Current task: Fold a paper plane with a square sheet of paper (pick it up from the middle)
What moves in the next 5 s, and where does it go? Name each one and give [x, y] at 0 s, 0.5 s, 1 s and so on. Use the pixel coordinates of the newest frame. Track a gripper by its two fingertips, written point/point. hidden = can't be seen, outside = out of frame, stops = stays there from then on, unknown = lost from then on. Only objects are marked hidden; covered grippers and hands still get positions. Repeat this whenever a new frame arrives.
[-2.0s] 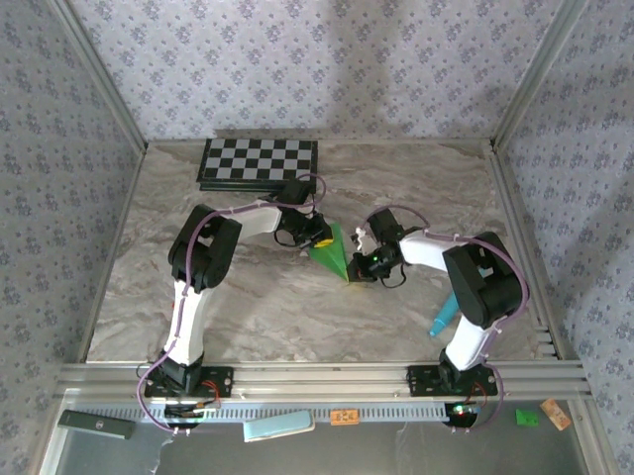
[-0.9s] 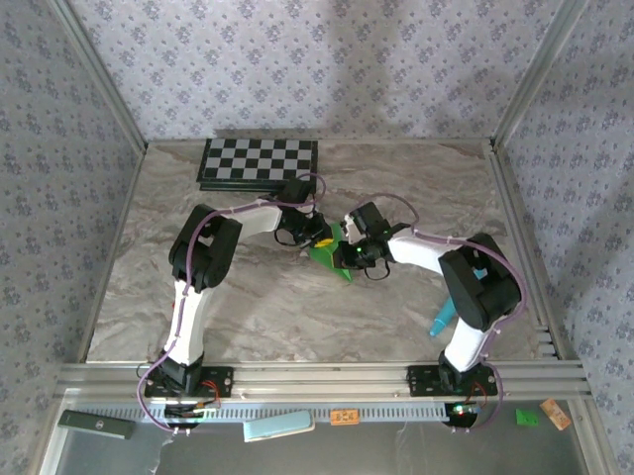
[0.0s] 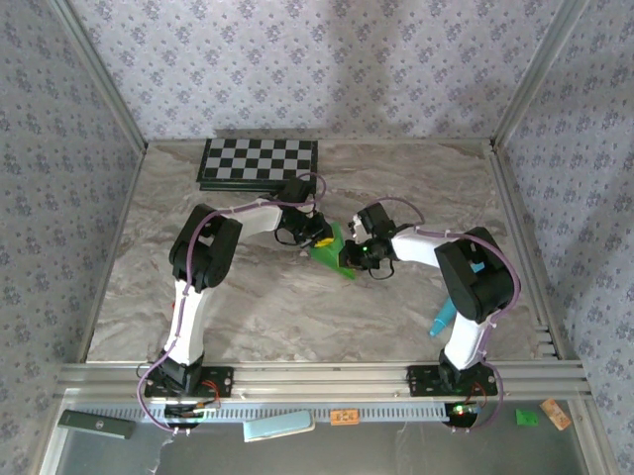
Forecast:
green folded paper: [332, 249] [333, 249] [333, 249] [332, 249] [327, 247] [320, 248] [313, 248] stops
robot's left gripper: [328, 242]/[331, 240] [332, 239]/[335, 237] [336, 252]/[338, 251] [328, 247]/[330, 246] [296, 224]/[298, 222] [287, 222]/[289, 221] [300, 246]/[301, 245] stops
robot's right gripper: [341, 264]/[343, 264] [342, 264]/[344, 265] [342, 265]/[344, 265] [343, 266]/[345, 266] [338, 265]/[340, 265] [320, 263]/[322, 263] [319, 263]/[321, 263] [313, 255]/[315, 255] [314, 261]/[315, 261] [327, 271]/[328, 271] [338, 277]/[340, 277]

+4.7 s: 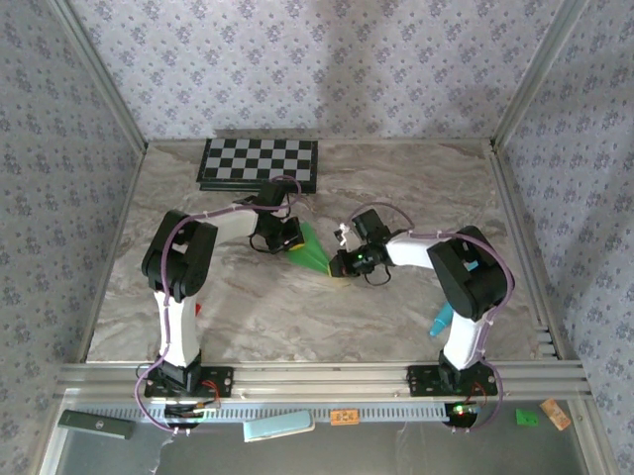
green folded paper: [309, 248] [310, 249] [310, 249] [310, 249] [309, 248] [308, 248] [307, 247] [302, 240] [295, 217] [291, 201] [290, 197]
robot's left gripper: [300, 245]/[300, 245] [301, 245]/[301, 245] [301, 246]/[301, 246] [302, 246]/[302, 246] [303, 243]/[304, 243] [292, 228]/[303, 221] [261, 248]/[278, 230] [256, 243]/[276, 222] [271, 225]/[285, 209] [288, 210]/[295, 203] [293, 201]/[297, 197]
robot's right gripper: [331, 274]/[332, 274] [331, 262]/[333, 262] [313, 256]/[314, 256] [324, 266]/[324, 266] [344, 275]/[345, 275] [325, 249]/[332, 250] [315, 241]/[322, 241] [312, 239]/[312, 239] [303, 204]/[303, 204] [301, 192]/[301, 192] [300, 190]/[301, 190]

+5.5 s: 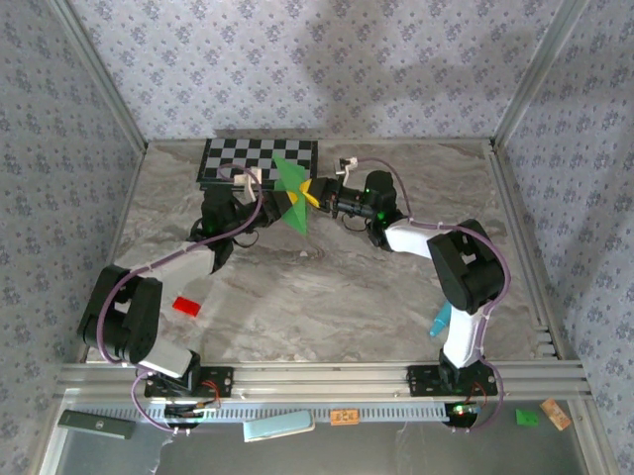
green folded paper: [291, 195] [282, 203] [265, 214] [261, 223] [271, 234] [272, 238] [276, 234] [278, 232] [302, 240] [306, 242] [308, 243]
robot's left gripper: [295, 198]/[296, 197] [287, 209]/[287, 209] [273, 218]/[273, 218] [266, 231]/[266, 231] [271, 237]/[277, 240] [286, 241]/[300, 244] [285, 244]/[299, 241] [262, 246]/[269, 243] [286, 253]/[291, 250] [292, 246]/[298, 242] [291, 249]/[293, 247]
robot's right gripper: [301, 187]/[301, 189] [323, 190]/[328, 197] [352, 197]/[368, 203] [363, 204]/[380, 209] [364, 205]/[380, 211] [364, 205]/[381, 211] [362, 209]/[378, 216] [351, 214]/[367, 220] [339, 224]/[355, 231] [331, 238]/[345, 247] [327, 245]/[339, 254]

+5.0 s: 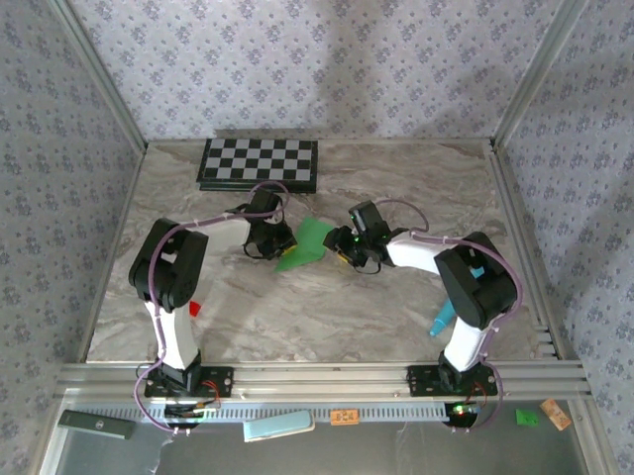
green folded paper: [308, 243] [307, 243] [306, 243] [304, 242] [305, 243] [317, 234] [321, 235] [326, 236] [326, 237] stops
robot's left gripper: [291, 249]/[293, 247] [291, 249]/[293, 247] [290, 249]/[292, 247] [290, 249]/[292, 246] [288, 250]/[292, 246] [276, 230]/[291, 225] [293, 237]/[318, 249] [308, 245]/[323, 262] [313, 249]/[320, 259] [315, 255]/[318, 260] [318, 260]/[320, 262]
robot's right gripper: [327, 245]/[339, 254] [315, 249]/[324, 257] [310, 246]/[318, 253] [311, 242]/[314, 246] [314, 246]/[314, 246] [324, 235]/[324, 235] [329, 236]/[329, 236] [331, 237]/[331, 237] [332, 237]/[332, 237] [332, 237]/[332, 238] [336, 237]/[344, 247]

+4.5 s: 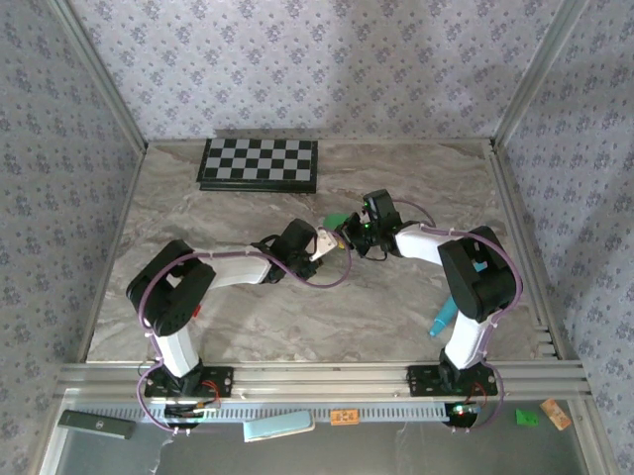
green folded paper: [328, 237] [329, 240] [329, 243] [330, 246] [331, 247] [332, 246] [335, 250] [340, 249] [346, 246] stops
robot's left gripper: [315, 255]/[318, 260] [318, 260]/[320, 262] [319, 261]/[321, 263] [318, 259]/[322, 265] [317, 261]/[322, 268] [316, 258]/[323, 269] [319, 261]/[321, 265] [323, 258]/[323, 258] [327, 261]/[327, 261] [333, 264]/[333, 264] [335, 258]/[335, 258]
robot's right gripper: [332, 237]/[332, 238] [336, 236]/[344, 247] [333, 242]/[342, 251] [336, 247]/[338, 249] [336, 248]/[337, 249] [337, 247]/[337, 247] [337, 245]/[339, 247] [345, 232]/[358, 246] [371, 225]/[384, 239] [366, 230]/[377, 239] [353, 239]/[364, 245]

